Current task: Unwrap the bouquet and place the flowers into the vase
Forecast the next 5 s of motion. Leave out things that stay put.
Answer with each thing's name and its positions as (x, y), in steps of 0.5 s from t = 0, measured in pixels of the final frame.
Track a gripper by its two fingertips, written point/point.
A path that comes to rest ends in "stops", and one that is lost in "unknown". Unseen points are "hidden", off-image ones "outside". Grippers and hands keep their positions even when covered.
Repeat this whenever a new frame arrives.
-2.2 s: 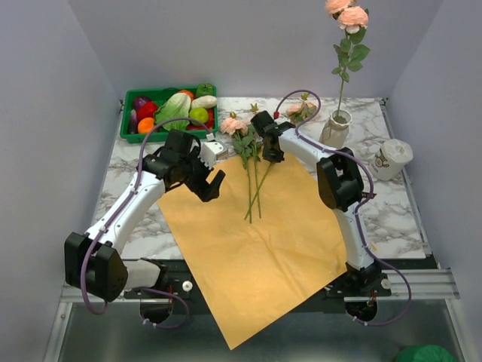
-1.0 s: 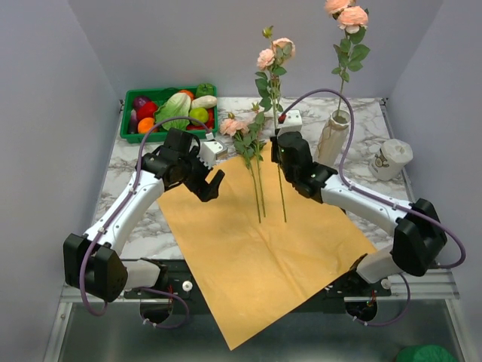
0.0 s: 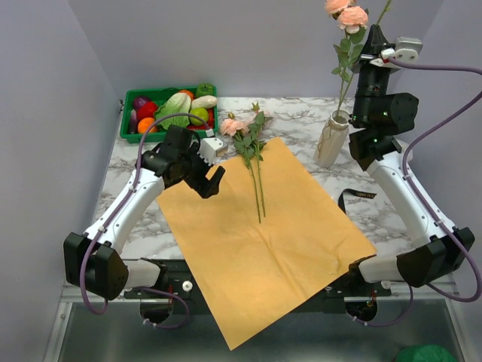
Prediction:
peach rose stem with two large blooms and a bud: (371, 43) (379, 51) (385, 53) (388, 55) (392, 57) (395, 74) (399, 93) (394, 88) stops
robot's left gripper: (202, 175)/(218, 191) (202, 174)/(218, 191) (201, 174)/(216, 191) (200, 173)/(216, 191) (200, 173)/(215, 191) (200, 173)/(216, 190) (201, 174)/(217, 191) (201, 170)/(218, 187) (197, 169)/(214, 185) (193, 170)/(210, 186) (192, 170)/(209, 186)
robot's right gripper: (376, 24)/(376, 24) (379, 45)/(379, 45) (387, 47)/(387, 47) (390, 48)/(390, 48) (375, 71)/(375, 71) (360, 80)/(374, 84) (320, 102)/(342, 103) (262, 135)/(277, 132) (253, 161)/(264, 159) (254, 167)/(263, 165) (255, 166)/(262, 165)

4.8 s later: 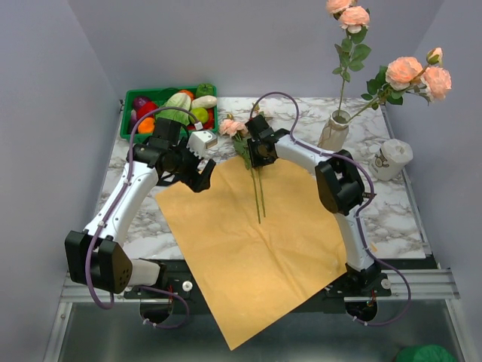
pale pink rose stem: (258, 155) (258, 155) (259, 138) (274, 109) (307, 88) (340, 67) (358, 61) (348, 87) (344, 90) stops
robot's left gripper: (193, 170)/(209, 186) (192, 172)/(208, 188) (191, 173)/(207, 190) (191, 171)/(208, 187) (191, 169)/(208, 184) (191, 169)/(208, 184) (191, 169)/(208, 185) (190, 171)/(207, 187) (190, 171)/(207, 187) (178, 162)/(198, 175) (178, 159)/(197, 172)
robot's right gripper: (255, 166)/(262, 165) (255, 162)/(261, 161) (259, 158)/(259, 158) (283, 76)/(283, 76) (333, 55)/(333, 55) (360, 51)/(360, 51) (355, 70)/(355, 70) (325, 82)/(358, 82) (246, 132)/(271, 124) (238, 162)/(257, 156) (242, 169)/(254, 164)

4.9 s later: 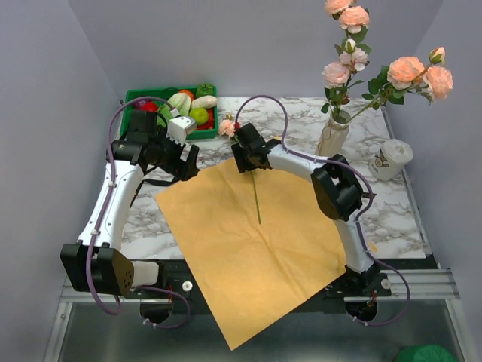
short peach rose stem with two blooms: (246, 162) (246, 163) (252, 133) (279, 80) (324, 66) (370, 51) (365, 58) (358, 68) (343, 82) (334, 91) (335, 98)
robot's right gripper: (241, 168)/(254, 164) (246, 165)/(248, 164) (249, 149)/(249, 149) (301, 71)/(301, 71) (377, 47)/(377, 47) (377, 45)/(377, 45) (365, 57)/(365, 57) (356, 74)/(356, 74) (334, 86)/(348, 86) (333, 87)/(353, 87) (362, 94)/(383, 99)

